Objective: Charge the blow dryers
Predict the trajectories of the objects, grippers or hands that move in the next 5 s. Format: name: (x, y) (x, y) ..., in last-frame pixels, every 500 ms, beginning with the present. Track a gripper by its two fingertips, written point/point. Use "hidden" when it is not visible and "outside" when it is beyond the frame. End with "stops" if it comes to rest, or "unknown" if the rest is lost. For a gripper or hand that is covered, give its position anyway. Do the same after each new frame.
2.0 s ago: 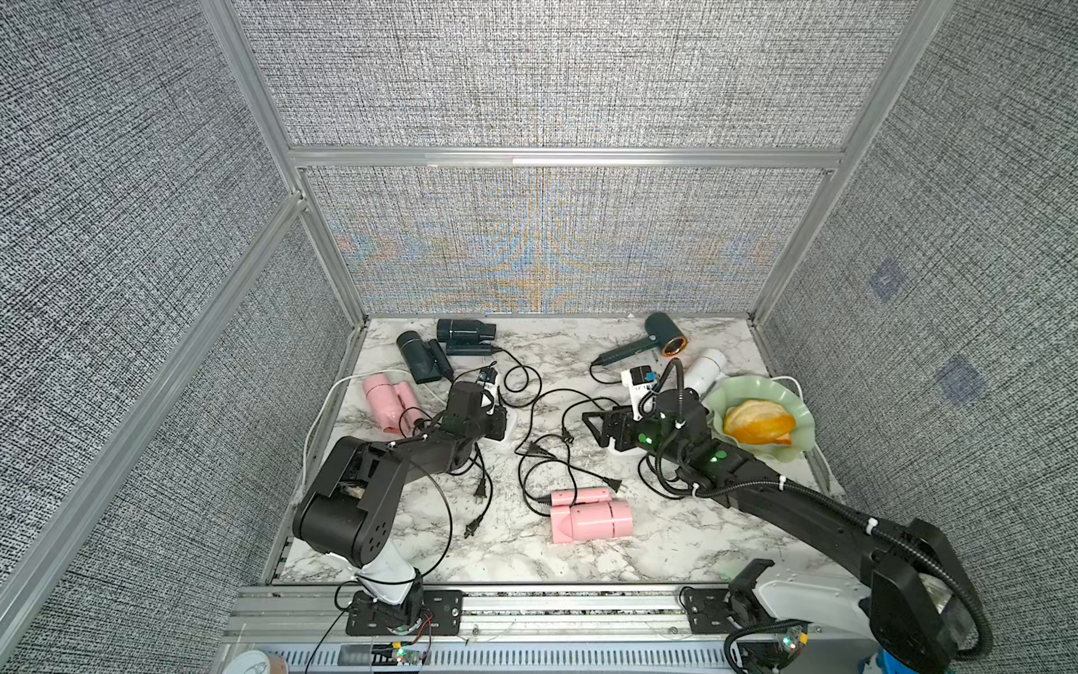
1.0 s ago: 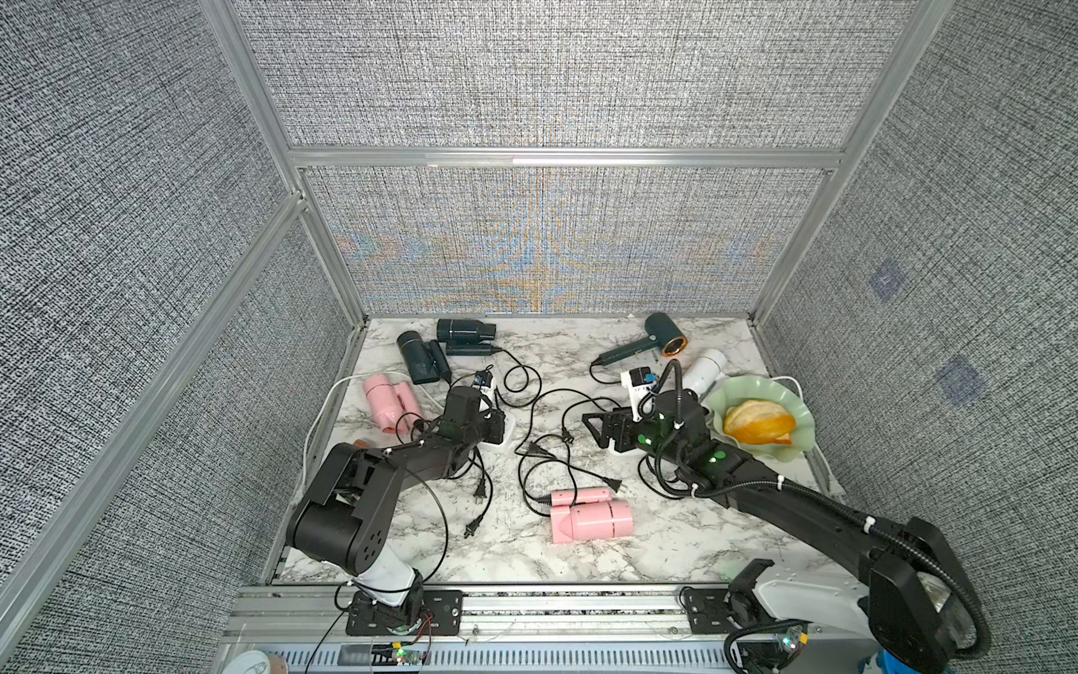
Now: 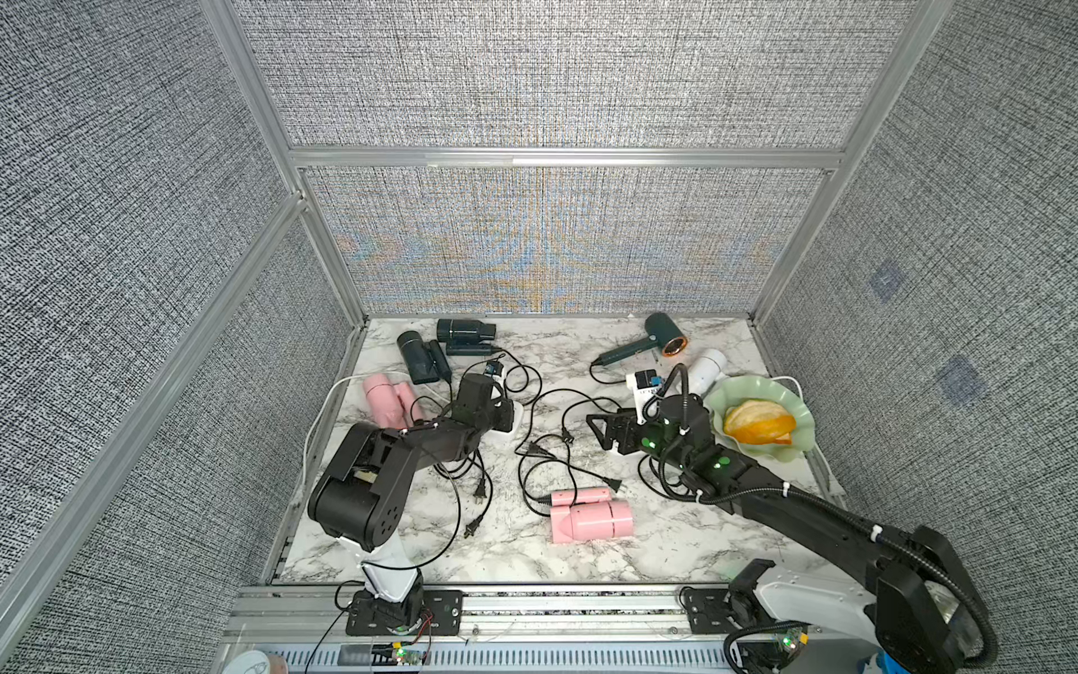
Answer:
left gripper: (512, 408)/(509, 426) (515, 404)/(511, 423) (518, 400)/(513, 420) (518, 401)/(512, 422) (506, 413)/(503, 435) (480, 420)/(485, 442) (454, 408)/(461, 429) (440, 399)/(447, 420) (445, 399)/(450, 418) (453, 402)/(453, 417) (456, 404)/(453, 416)
right gripper: (588, 418)/(603, 448) (589, 419)/(605, 449) (592, 420)/(608, 451) (599, 420)/(613, 452) (603, 419)/(616, 451) (584, 428)/(599, 456) (541, 441)/(556, 464) (501, 443)/(515, 462) (489, 450)/(500, 466) (483, 457)/(490, 471) (482, 460)/(487, 472)

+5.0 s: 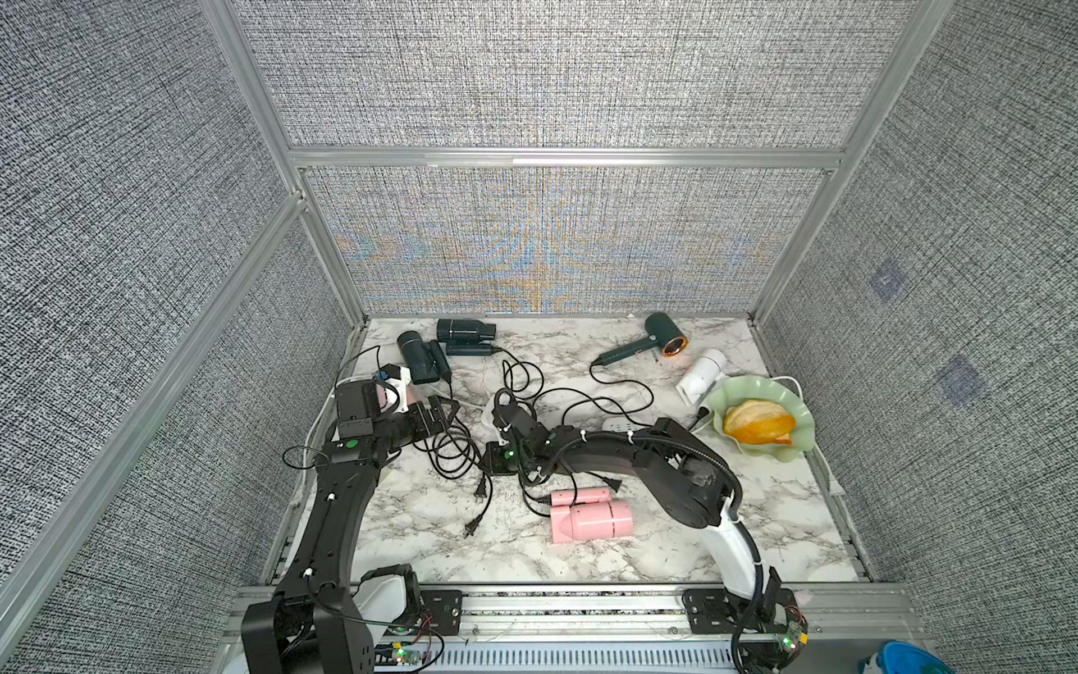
black power plug: (472, 527) (472, 527) (483, 508) (491, 497) (495, 492) stops
black power plug: (480, 489) (488, 480) (529, 438) (532, 442) (528, 462) (525, 483) stops
left gripper: (456, 404)/(453, 416) (456, 404)/(453, 416) (456, 404)/(453, 419) (454, 406)/(452, 421) (454, 410)/(455, 426) (467, 416)/(467, 431) (484, 423)/(481, 437) (488, 427)/(483, 441) (487, 428)/(482, 441) (490, 423)/(485, 438) (491, 417)/(487, 431)
right gripper: (482, 460)/(487, 472) (488, 453)/(492, 467) (528, 417)/(531, 430) (529, 424)/(533, 437) (524, 456)/(530, 471) (522, 496)/(528, 513) stops

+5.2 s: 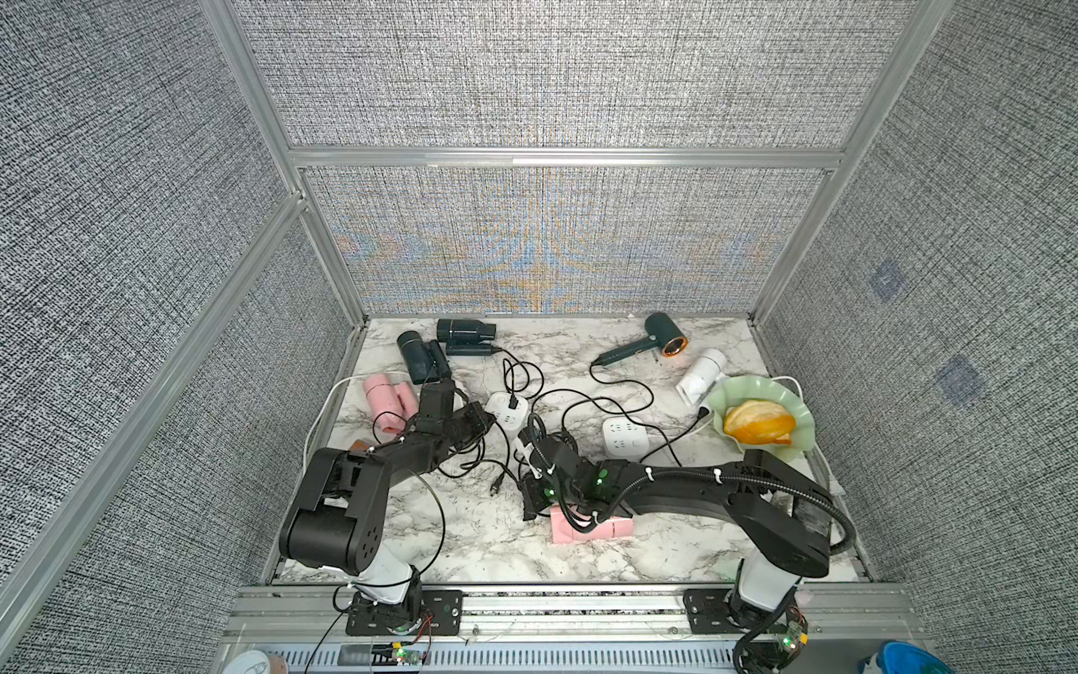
black power plug: (495, 485) (495, 464) (483, 457) (462, 459) (455, 474) (452, 473) (448, 470) (442, 471) (437, 478) (433, 493) (437, 517)
black power plug: (524, 487) (531, 483) (549, 477) (559, 464) (552, 417) (565, 366) (577, 329) (568, 343) (550, 406) (566, 421) (591, 378)
left gripper: (492, 415)/(488, 428) (483, 396)/(481, 410) (460, 389)/(458, 406) (437, 403)/(441, 422) (432, 419)/(439, 439) (430, 416)/(437, 436) (427, 412)/(436, 432) (424, 410)/(432, 431) (421, 416)/(428, 436) (424, 425)/(429, 445) (434, 436)/(438, 454)
right gripper: (522, 502)/(527, 519) (530, 496)/(535, 513) (547, 489)/(552, 504) (559, 455)/(562, 469) (552, 409)/(555, 423) (560, 375)/(561, 389) (570, 347)/(570, 361) (563, 355)/(564, 368) (546, 390)/(549, 403) (557, 404)/(559, 419) (585, 393)/(586, 407)

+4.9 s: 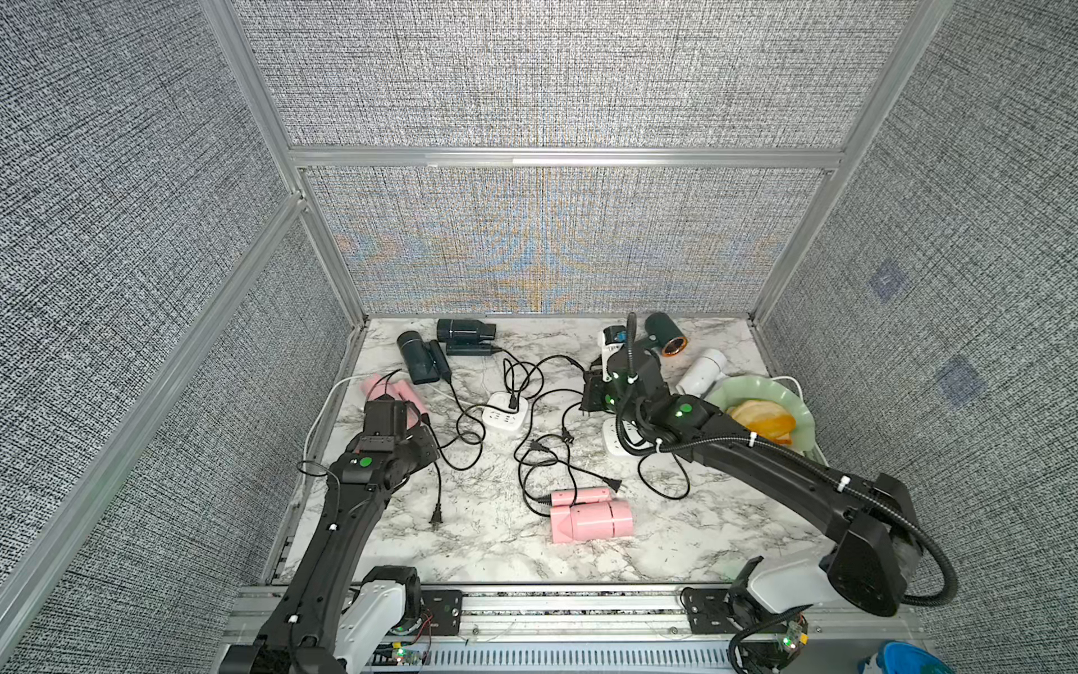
black power plug: (590, 381) (598, 369) (618, 356) (596, 382) (574, 409) (560, 427) stops
left gripper: (431, 435)/(436, 453) (443, 440)/(446, 455) (458, 426)/(456, 441) (487, 414)/(483, 429) (515, 402)/(510, 417) (535, 395)/(527, 410) (540, 398)/(532, 412) (546, 401)/(537, 415) (546, 393)/(537, 407) stops
right gripper: (583, 394)/(584, 408) (593, 389)/(593, 403) (610, 377)/(610, 391) (590, 393)/(591, 408) (570, 409)/(572, 425) (556, 417)/(560, 434) (554, 416)/(559, 434) (551, 415)/(558, 433) (563, 433)/(577, 450) stops

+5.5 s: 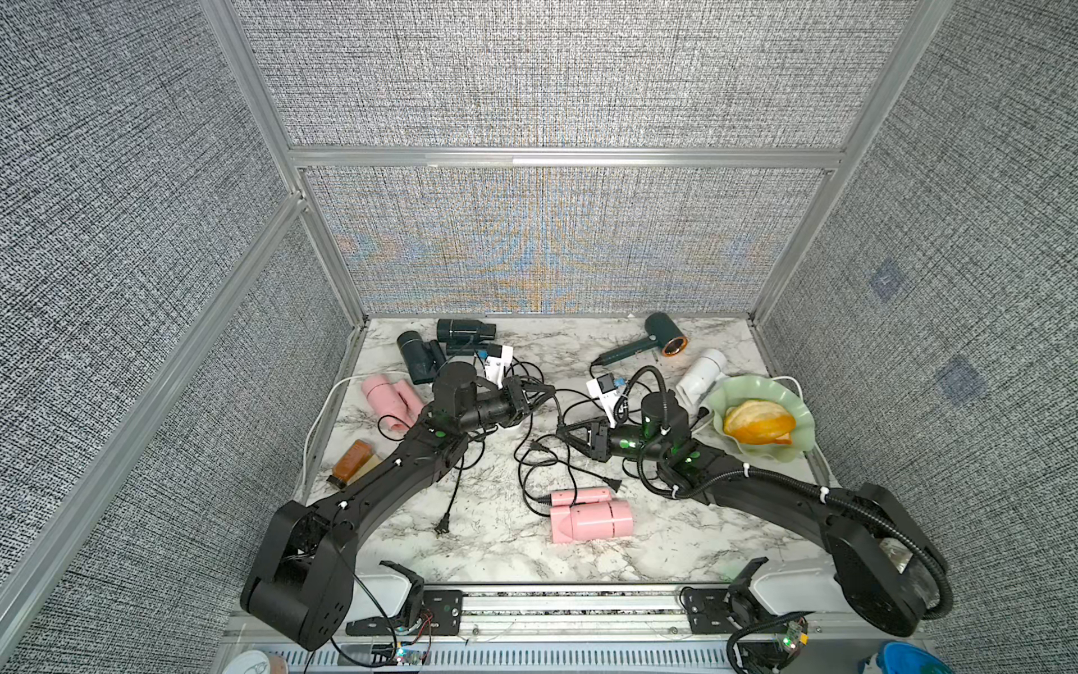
left gripper: (554, 389)/(544, 401) (556, 389)/(546, 401) (547, 408)/(541, 421) (552, 428)/(547, 440) (554, 428)/(549, 440) (557, 429)/(550, 441) (532, 417)/(528, 433) (500, 401)/(499, 423) stops
right gripper: (561, 431)/(573, 445) (561, 431)/(573, 445) (563, 431)/(573, 443) (551, 431)/(559, 443) (547, 438)/(558, 450) (547, 440)/(558, 451) (561, 441)/(576, 458) (578, 441)/(598, 465) (573, 441)/(595, 466) stops

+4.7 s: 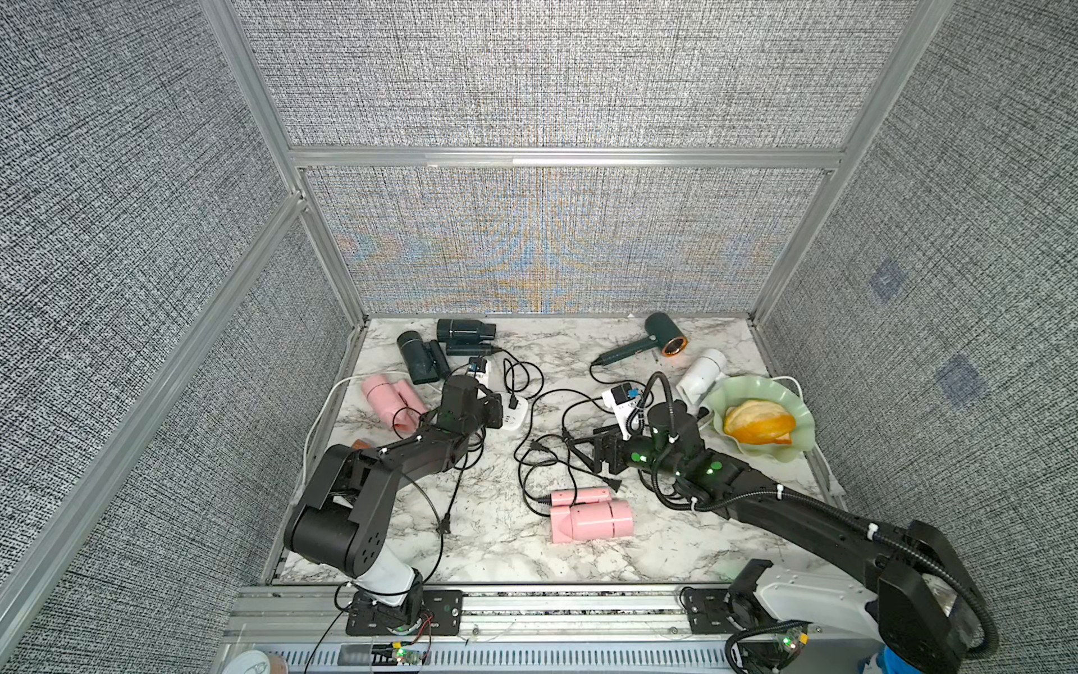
left gripper: (500, 403)/(500, 425) (500, 403)/(500, 425) (500, 404)/(500, 426) (501, 406)/(501, 428) (504, 410)/(503, 432) (506, 412)/(504, 434) (508, 407)/(507, 428) (510, 401)/(509, 421) (512, 409)/(509, 430) (517, 423)/(510, 445) (522, 426)/(512, 447)

